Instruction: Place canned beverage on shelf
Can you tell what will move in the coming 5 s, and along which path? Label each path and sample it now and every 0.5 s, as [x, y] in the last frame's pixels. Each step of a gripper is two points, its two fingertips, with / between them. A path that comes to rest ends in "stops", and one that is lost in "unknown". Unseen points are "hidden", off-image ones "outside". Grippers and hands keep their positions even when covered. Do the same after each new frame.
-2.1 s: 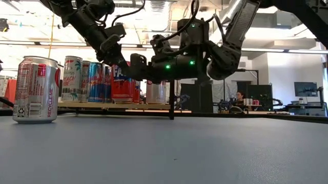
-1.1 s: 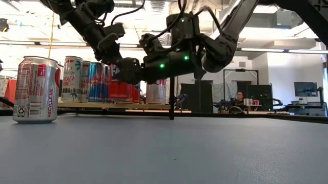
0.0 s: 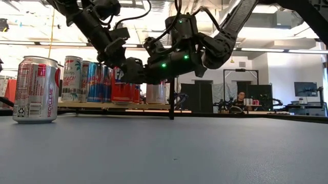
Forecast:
red Fanta can: [122, 84] [122, 84] [123, 84] [123, 84] [124, 84] stops
robot's left gripper: [125, 72]/[129, 72] [124, 73]/[129, 72] [124, 73]/[129, 72] [124, 73]/[129, 72] [125, 73]/[129, 72] [127, 72]/[131, 71] [128, 71]/[133, 69] [128, 71]/[133, 69] [128, 70]/[134, 68] [132, 51]/[136, 46] [119, 25]/[122, 17]
robot's right gripper: [124, 80]/[136, 81] [126, 78]/[138, 80] [121, 83]/[140, 85] [128, 83]/[146, 85] [126, 88]/[145, 88] [122, 79]/[141, 80] [120, 78]/[138, 80] [119, 77]/[137, 79] [123, 81]/[138, 84] [124, 82]/[139, 84] [120, 79]/[135, 82]

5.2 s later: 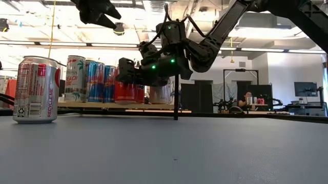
robot's left gripper: [116, 26]/[120, 18] [115, 31]/[118, 25] [121, 39]/[124, 36] [118, 38]/[121, 35] [107, 36]/[111, 33] [101, 34]/[104, 30] [100, 35]/[103, 32] [99, 37]/[102, 34] stops
robot's right gripper: [119, 78]/[133, 81] [120, 76]/[136, 80] [117, 75]/[135, 79] [121, 62]/[140, 65] [138, 72]/[150, 72] [140, 72]/[141, 72] [142, 84]/[142, 84] [139, 92]/[139, 92] [130, 88]/[130, 88] [135, 63]/[135, 63] [172, 35]/[172, 35]

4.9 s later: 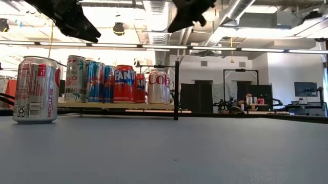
silver Diet Coke can: [37, 90] [37, 90] [37, 90] [37, 90] [36, 90] [36, 90] [49, 90] [66, 89] [83, 89] [88, 89] [89, 90]
robot's left gripper: [99, 39]/[100, 35] [99, 40]/[98, 33] [72, 44]/[64, 25] [60, 54]/[61, 41] [52, 72]/[53, 66] [44, 84]/[43, 82] [80, 67]/[67, 60] [111, 65]/[81, 62] [106, 82]/[72, 79] [109, 77]/[75, 73] [126, 52]/[99, 45]
robot's right gripper: [167, 34]/[167, 34] [178, 42]/[178, 42] [190, 32]/[190, 32] [190, 34]/[190, 34] [190, 33]/[190, 34] [190, 35]/[190, 35] [190, 35]/[190, 35] [189, 32]/[189, 32] [189, 32]/[189, 32] [189, 32]/[189, 32] [190, 34]/[190, 34]

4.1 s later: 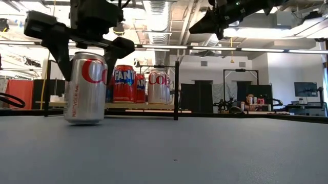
silver Diet Coke can: [87, 88] [88, 89] [89, 90] [90, 90] [90, 90] [90, 90] [95, 87] [102, 84] [114, 77] [142, 65] [152, 67]
robot's left gripper: [106, 82]/[72, 80] [110, 71]/[76, 66] [127, 47]/[103, 38] [105, 42]/[114, 27] [95, 46]/[117, 38] [90, 54]/[115, 47] [90, 72]/[114, 70] [85, 76]/[108, 74] [117, 65]/[123, 58] [147, 53]/[143, 47] [151, 58]/[144, 56]
robot's right gripper: [189, 32]/[189, 32] [189, 33]/[189, 33] [190, 34]/[190, 34] [192, 38]/[192, 38] [196, 39]/[196, 39] [199, 38]/[199, 38] [201, 41]/[201, 41] [201, 41]/[201, 41] [204, 45]/[204, 45] [210, 40]/[210, 40] [223, 36]/[223, 36]

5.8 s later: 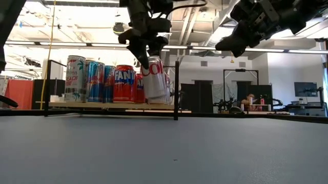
silver Diet Coke can: [154, 78] [151, 81] [152, 81] [152, 82] [151, 84] [152, 84] [152, 84] [152, 84] [156, 84] stops
robot's left gripper: [157, 66]/[147, 67] [155, 69]/[143, 71] [155, 70]/[144, 71] [156, 70]/[144, 72] [158, 68]/[146, 71] [161, 65]/[148, 70] [143, 57]/[135, 57] [140, 62]/[140, 62] [142, 71]/[142, 71] [139, 42]/[139, 42] [127, 4]/[127, 4]
robot's right gripper: [215, 48]/[215, 48] [213, 51]/[213, 51] [211, 49]/[211, 49] [212, 50]/[212, 50] [213, 51]/[213, 51] [213, 51]/[213, 51] [213, 51]/[213, 51] [213, 51]/[213, 51] [213, 52]/[213, 52] [209, 45]/[209, 45] [189, 36]/[189, 36]

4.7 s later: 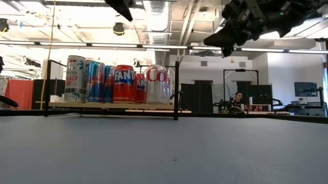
robot's left gripper: [131, 23]/[131, 23] [113, 9]/[113, 9] [102, 38]/[102, 38] [107, 44]/[107, 44] [102, 50]/[104, 48] [103, 59]/[105, 57] [100, 62]/[102, 60] [100, 66]/[102, 64] [102, 58]/[104, 55] [99, 65]/[100, 64] [102, 64]/[103, 62]
robot's right gripper: [204, 43]/[204, 43] [180, 31]/[180, 31] [174, 41]/[174, 41] [176, 46]/[176, 46] [187, 62]/[187, 62] [189, 64]/[189, 64] stops

